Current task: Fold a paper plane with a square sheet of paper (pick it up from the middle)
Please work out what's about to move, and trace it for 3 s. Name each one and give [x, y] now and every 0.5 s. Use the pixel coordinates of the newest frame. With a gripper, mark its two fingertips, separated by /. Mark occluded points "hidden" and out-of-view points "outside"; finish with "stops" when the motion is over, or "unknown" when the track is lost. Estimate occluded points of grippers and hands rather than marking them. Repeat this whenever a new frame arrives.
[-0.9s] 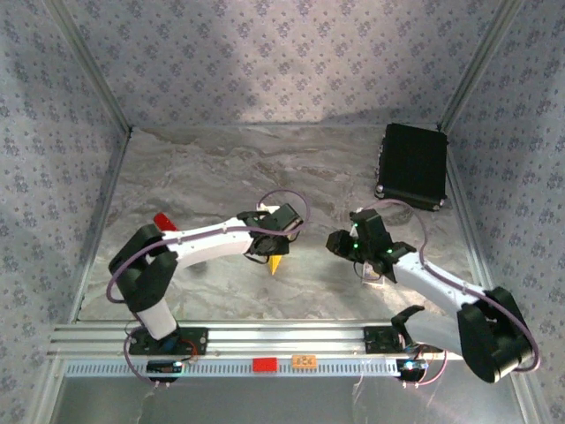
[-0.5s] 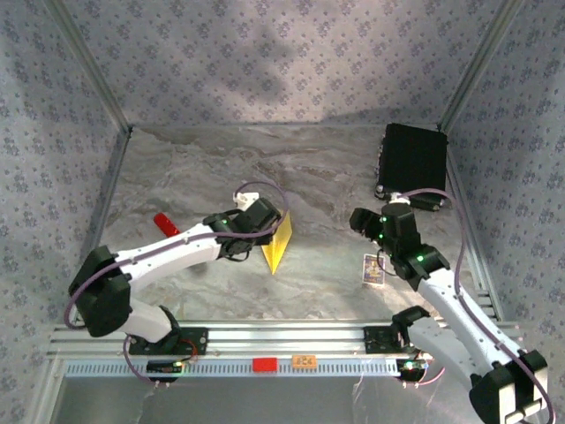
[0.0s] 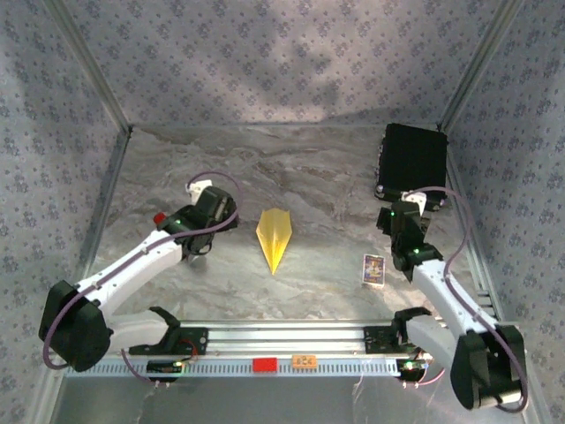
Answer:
robot's left gripper: [195, 216]/[227, 210] [162, 206]/[195, 199] [159, 201]/[191, 196] [172, 207]/[202, 206] [175, 196]/[205, 198] [172, 202]/[201, 203] [167, 204]/[197, 205]
robot's right gripper: [390, 211]/[415, 218] [377, 208]/[401, 209] [375, 204]/[405, 204] [379, 200]/[409, 202] stops

